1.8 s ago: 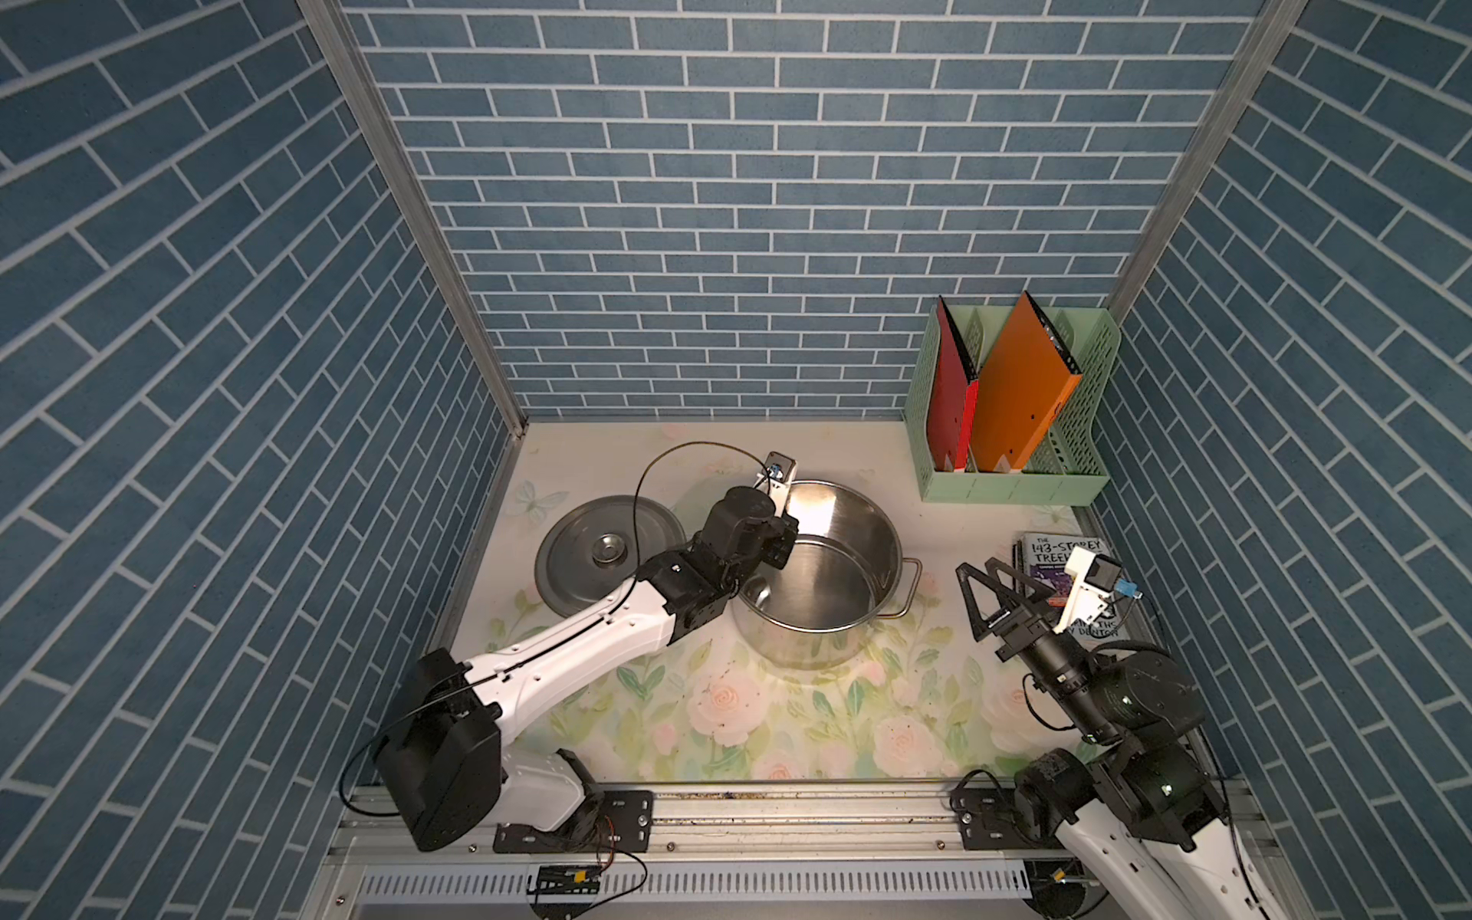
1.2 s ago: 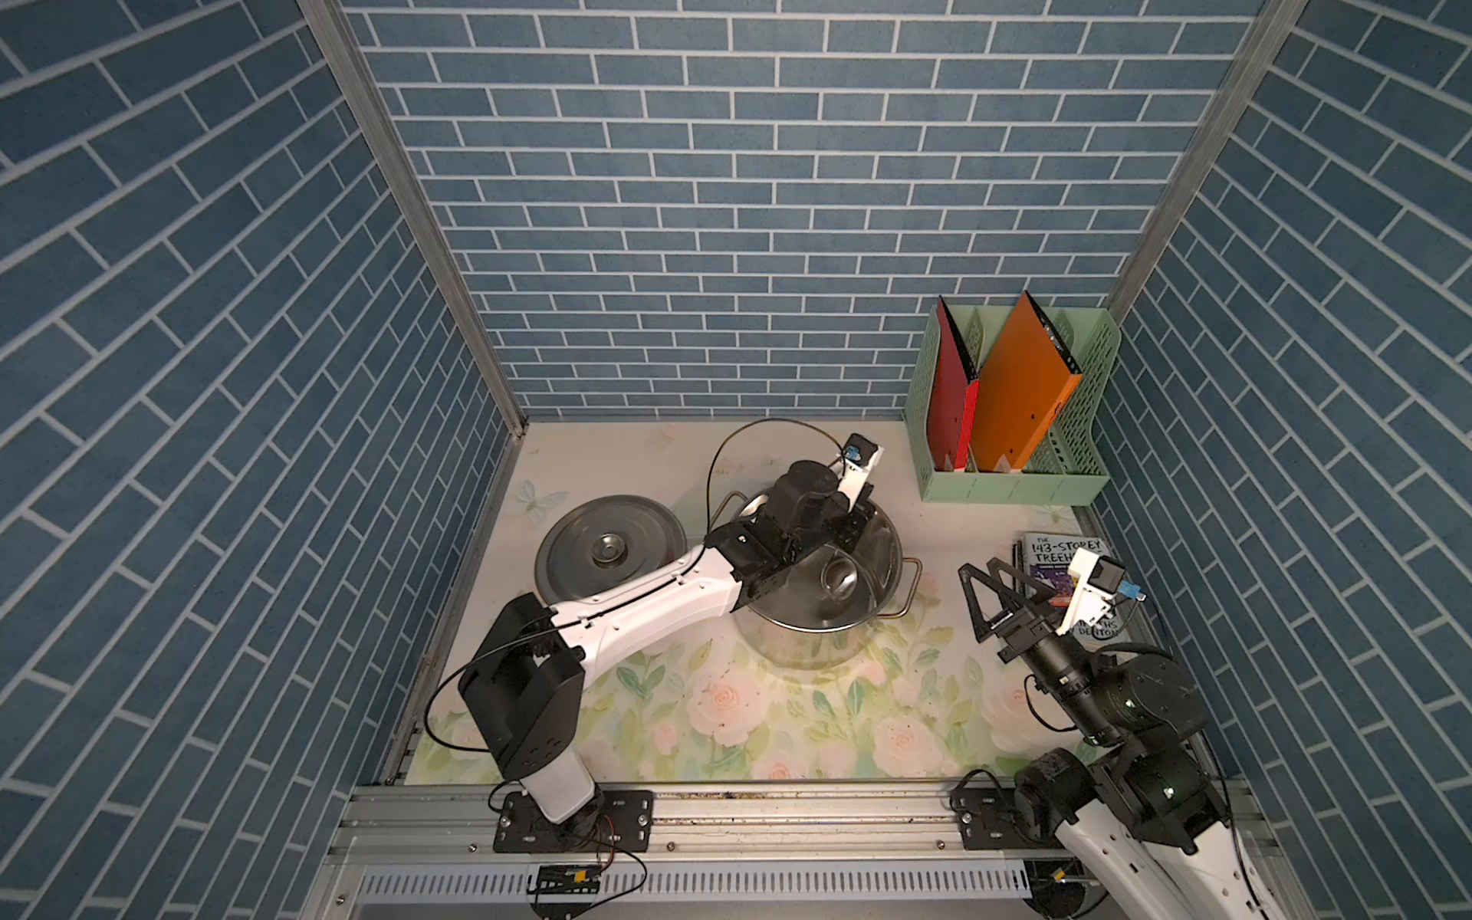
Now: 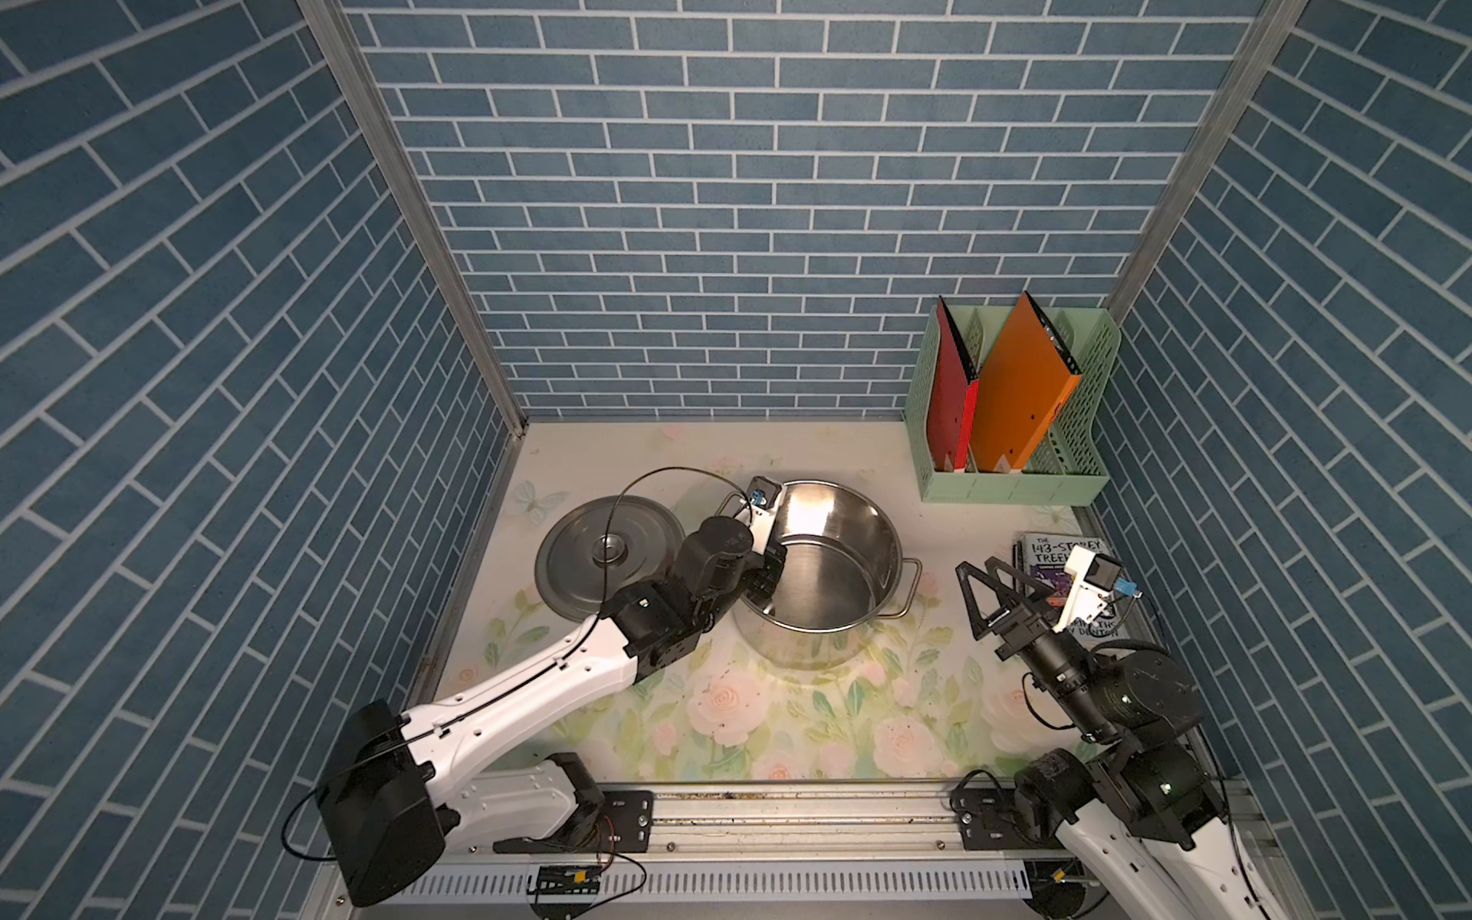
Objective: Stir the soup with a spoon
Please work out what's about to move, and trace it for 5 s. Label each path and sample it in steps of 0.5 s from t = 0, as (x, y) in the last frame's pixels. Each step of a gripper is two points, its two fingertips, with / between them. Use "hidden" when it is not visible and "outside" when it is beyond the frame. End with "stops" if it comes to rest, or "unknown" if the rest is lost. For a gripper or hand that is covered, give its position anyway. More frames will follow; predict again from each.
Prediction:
metal spoon: (764, 591) (770, 559) (837, 552) hidden (773, 603) (767, 581) (810, 555) hidden hidden (757, 568) (790, 553)
robot's left gripper: (774, 524)/(777, 526) (787, 480)/(790, 481) (853, 472)/(856, 474) (885, 535)/(888, 538) (809, 544)/(813, 547) (772, 501)/(776, 502) (826, 472)/(829, 474) (877, 509)/(881, 512) (835, 546)/(838, 549) (774, 519)/(778, 521) (803, 475)/(807, 477)

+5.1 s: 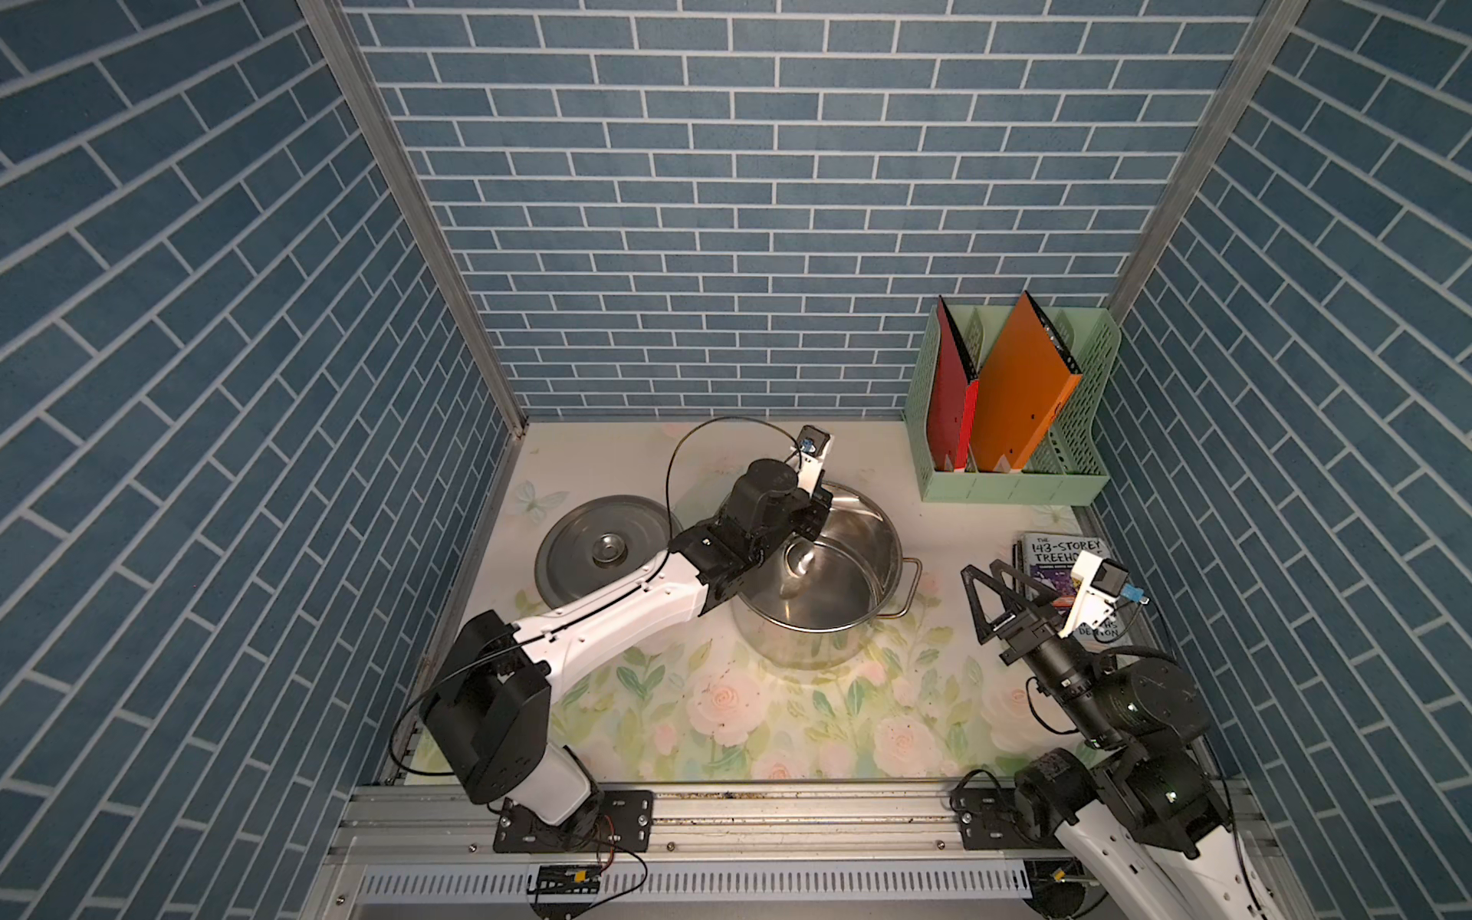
metal spoon: (803, 547) (846, 567) (804, 592) (781, 582) (807, 547) (854, 568) (828, 594) (788, 596) (821, 585) (853, 575) hidden
robot's left gripper: (818, 471)/(822, 473) (887, 503)/(890, 505) (841, 559)/(845, 562) (764, 507)/(768, 508) (815, 466)/(819, 468) (886, 496)/(889, 499) (854, 537)/(857, 540) (786, 519)/(789, 521) (800, 485)/(803, 487) (877, 496)/(880, 498) (870, 549)/(873, 553)

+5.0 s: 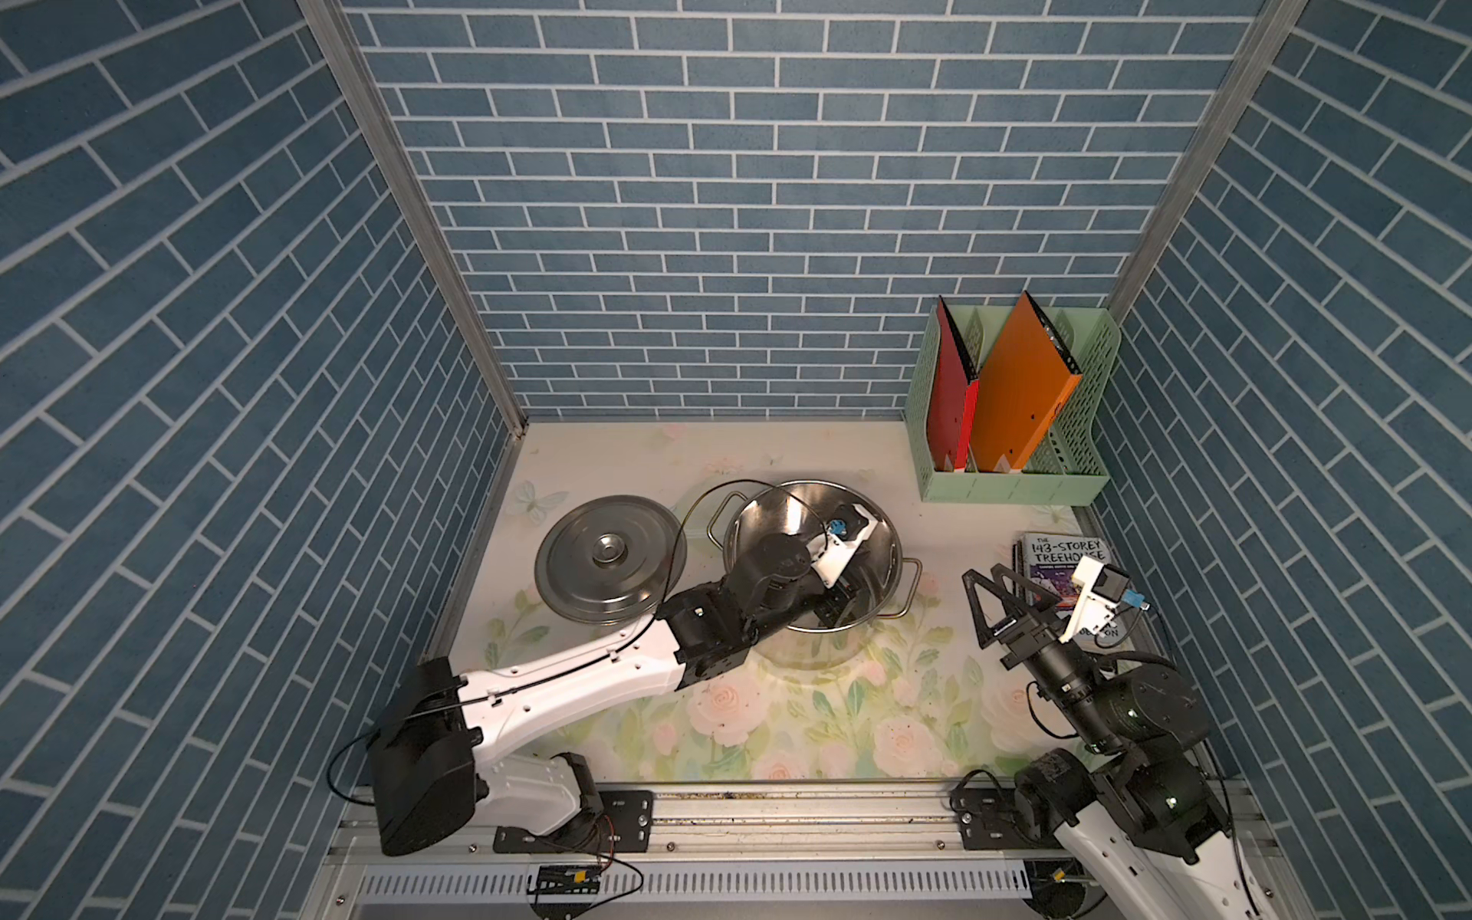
metal spoon: hidden (759, 586) (803, 563) hidden hidden (759, 563) (795, 563) (851, 577) hidden (770, 593) (770, 598)
robot's left gripper: (864, 551)/(867, 554) (774, 520)/(778, 522) (825, 486)/(828, 488) (896, 529)/(899, 532) (835, 566)/(839, 569) (762, 510)/(766, 512) (811, 463)/(815, 465) (887, 495)/(890, 497) (865, 547)/(868, 551) (794, 524)/(798, 527) (816, 528)/(819, 531)

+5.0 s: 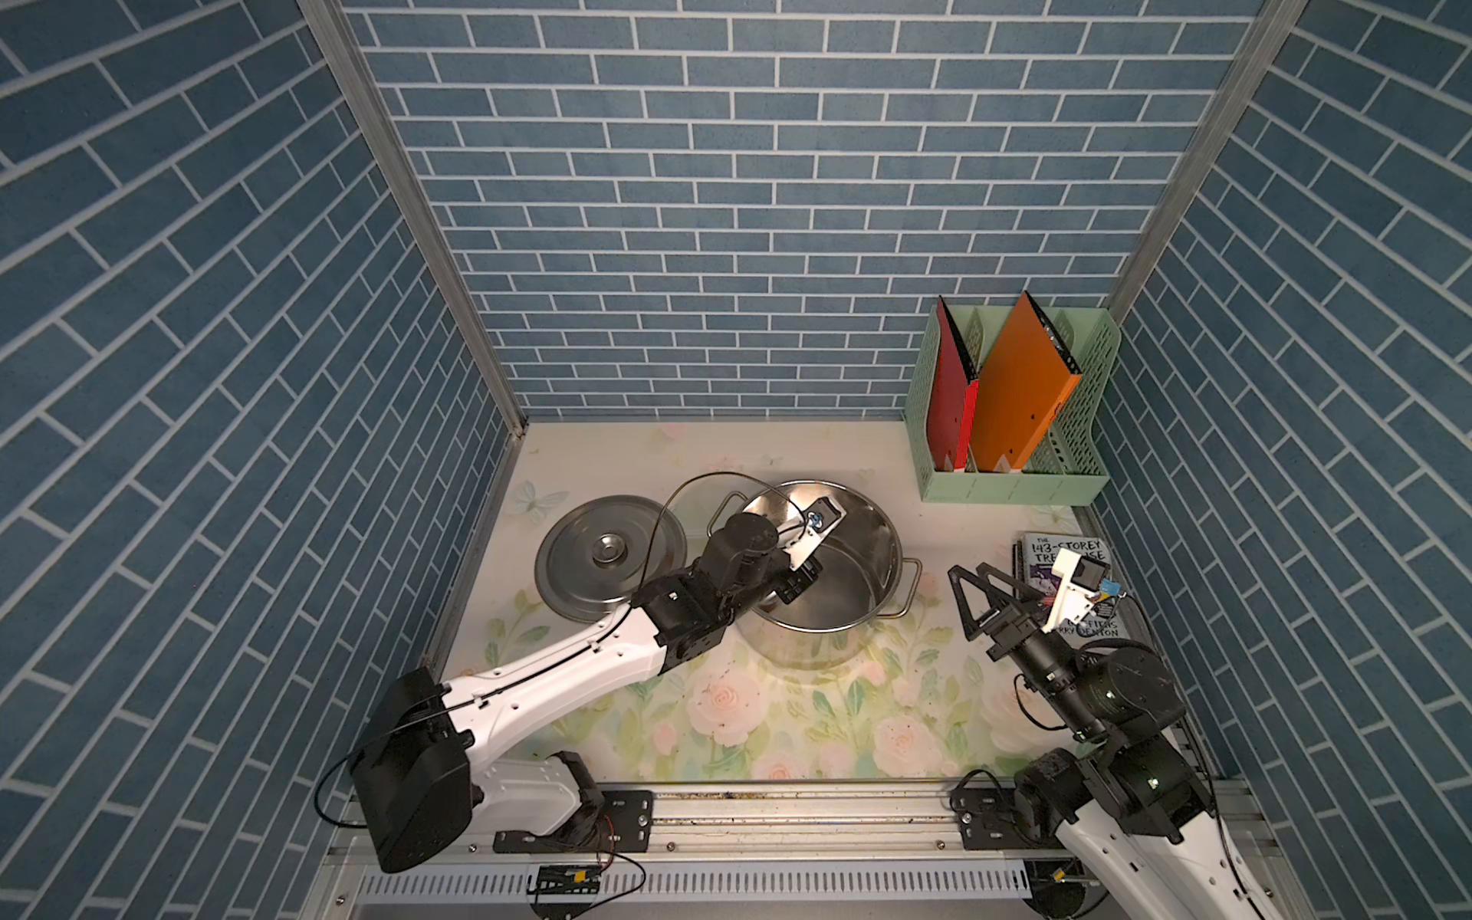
metal spoon: (770, 598) (777, 577) (788, 572) (782, 559) (796, 559) (800, 557) (803, 554) (938, 472) (973, 570) (928, 612) (913, 623)
robot's left gripper: (816, 528)/(819, 531) (823, 577)/(824, 581) (832, 627)/(832, 631) (822, 626)/(822, 628) (833, 640)/(833, 642) (838, 648)/(837, 650) (837, 644)/(835, 655) (797, 546)/(848, 615) (668, 495)/(738, 506) (633, 520)/(702, 522) (620, 525)/(690, 523)
robot's right gripper: (951, 569)/(978, 567) (921, 565)/(950, 566) (876, 561)/(901, 560) (855, 557)/(856, 561) (818, 571)/(812, 577) (798, 580)/(795, 584) (797, 582)/(797, 582) (918, 504)/(919, 503) (956, 587)/(956, 588) (913, 626)/(914, 626) (901, 636)/(902, 637)

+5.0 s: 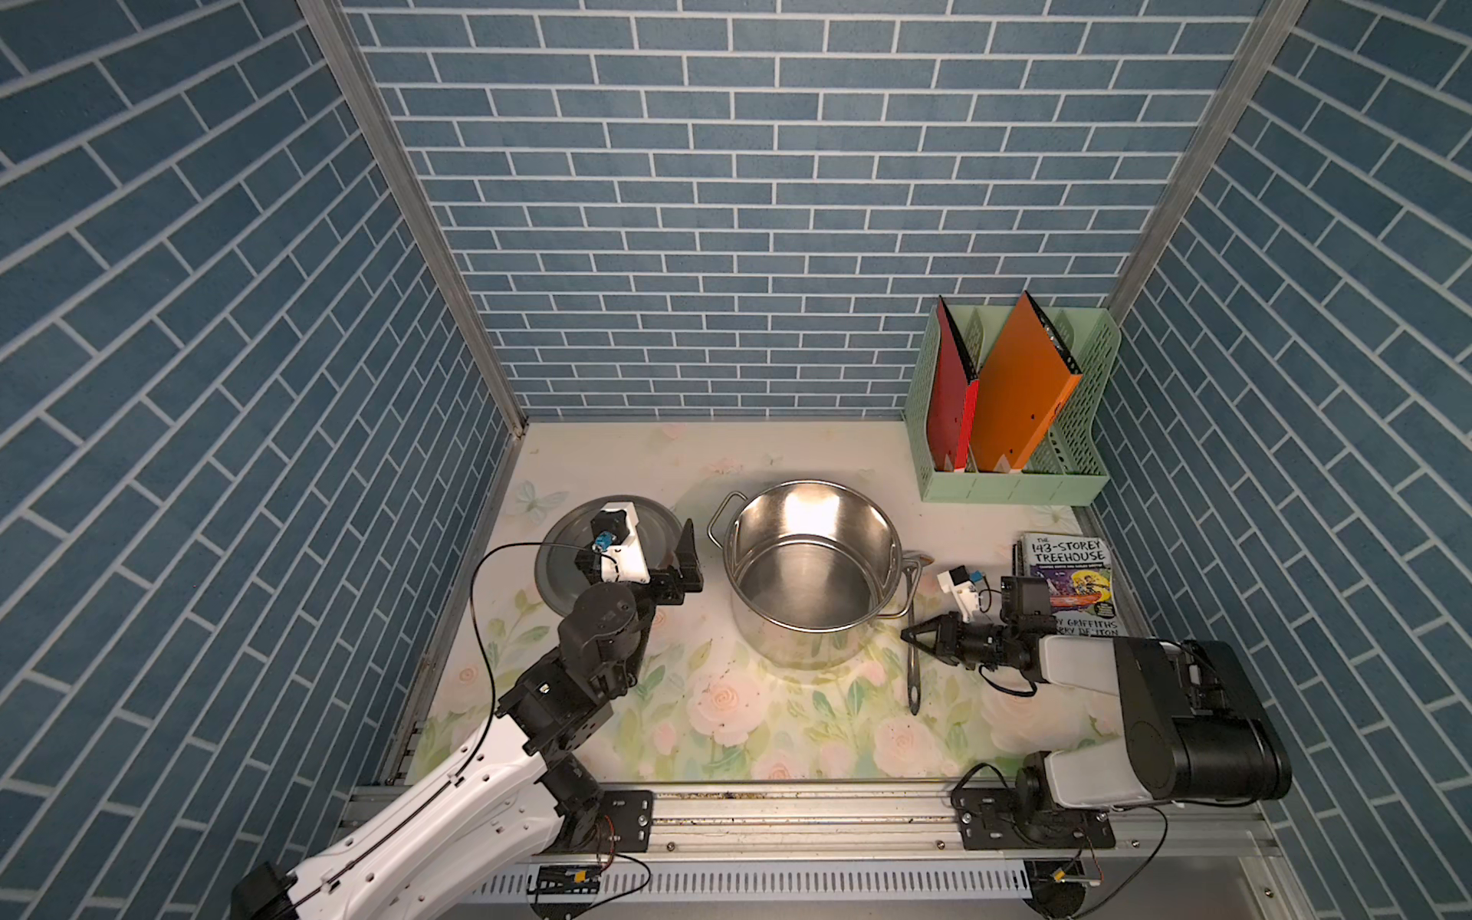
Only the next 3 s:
robot's left gripper: (620, 525)/(690, 523) (615, 526)/(685, 524) (599, 527)/(670, 518) (540, 563)/(606, 541) (536, 574)/(598, 555) (552, 562)/(613, 550) (551, 544)/(611, 530)
robot's right gripper: (901, 635)/(902, 635) (901, 636)/(904, 637) (909, 624)/(923, 629) (947, 548)/(996, 553) (967, 571)/(1028, 571) (966, 560)/(1028, 556) (969, 528)/(1029, 526)

